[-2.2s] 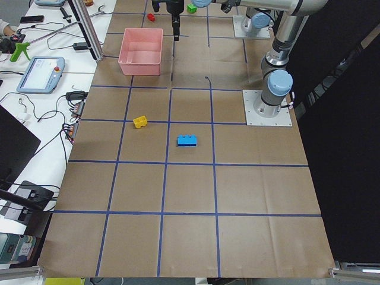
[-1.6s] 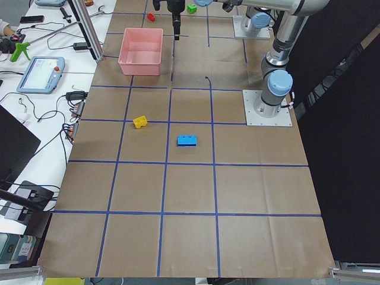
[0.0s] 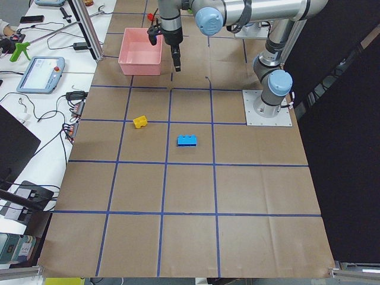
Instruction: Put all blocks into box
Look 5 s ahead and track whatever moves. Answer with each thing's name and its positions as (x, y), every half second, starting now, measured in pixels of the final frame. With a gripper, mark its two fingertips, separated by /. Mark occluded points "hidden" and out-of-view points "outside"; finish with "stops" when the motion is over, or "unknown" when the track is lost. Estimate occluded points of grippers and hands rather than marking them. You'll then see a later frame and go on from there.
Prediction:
blue block: (187, 141) (187, 141) (187, 141) (187, 141) (187, 141) (187, 142) (183, 138) (175, 130) (168, 121) (159, 101) (149, 77)
robot's left gripper: (178, 72)/(177, 60) (178, 98)/(177, 85) (181, 121)/(181, 108) (181, 139)/(183, 125) (182, 144)/(184, 131) (183, 148)/(185, 135) (184, 147)/(185, 138) (181, 144)/(183, 135) (169, 130)/(171, 121) (151, 101)/(152, 92) (143, 72)/(141, 64)
robot's right gripper: outside outside outside (194, 3)/outside (195, 7)/(189, 2) (195, 10)/(189, 5) (194, 11)/(189, 6) (196, 11)/(191, 6) (197, 11)/(192, 7) (195, 9)/(191, 6) outside

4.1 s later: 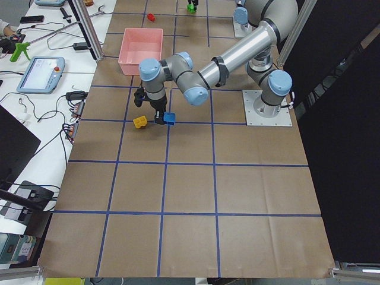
blue block: (166, 118) (156, 94) (146, 70) (140, 54) (142, 60) (144, 63) (144, 63) hidden hidden (144, 63) (144, 63)
green block: (192, 8) hidden hidden hidden hidden hidden (151, 8) (146, 23) (143, 38) (142, 52) (142, 52)
robot's left gripper: (164, 124)/(165, 114) (148, 91)/(148, 83) (141, 65)/(139, 57) (139, 57)/(137, 49) (140, 57)/(136, 46) (138, 57)/(133, 46) (141, 78)/(137, 66) (147, 105)/(143, 92) (145, 120)/(142, 106) (142, 130)/(139, 117) (142, 128)/(140, 121)
robot's right gripper: (196, 11)/(192, 8) (193, 7)/(189, 3) outside outside outside (170, 2)/outside (156, 10)/(157, 4) (146, 28)/(147, 22) (142, 42)/(143, 35) (141, 34)/(142, 26) (146, 13)/(148, 6)

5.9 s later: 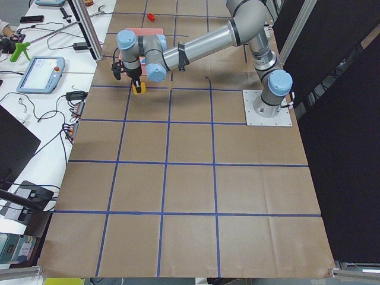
yellow block: (139, 88) (141, 67) (143, 52) (145, 53) stops
red block: (151, 17) hidden hidden hidden hidden hidden (147, 8) (148, 8) (149, 8) (146, 24) (146, 37)
robot's left gripper: (140, 92)/(138, 87) (140, 63)/(139, 59) (144, 53)/(143, 49) (147, 53)/(144, 47) (148, 49)/(144, 37) (153, 38)/(149, 26) (168, 37)/(165, 24) (180, 44)/(178, 32) stops
robot's right gripper: outside (145, 2)/outside (147, 16)/(156, 12) (149, 21)/(158, 17) (150, 21)/(157, 18) (151, 21)/(154, 19) (148, 15)/(151, 13) (148, 2)/(152, 1) (150, 12)/(153, 9) (148, 32)/(150, 29) (144, 39)/(148, 34)

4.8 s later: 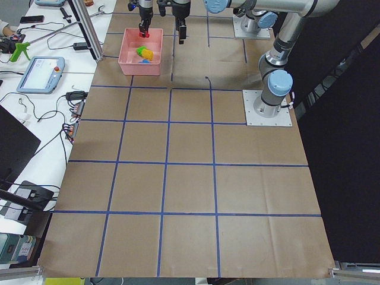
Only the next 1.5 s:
red block: (144, 34) (148, 41) (152, 48) (156, 53)
robot's right gripper: (145, 38)/(148, 34) (145, 38)/(150, 31) (150, 34)/(155, 27) (162, 9)/(166, 2)

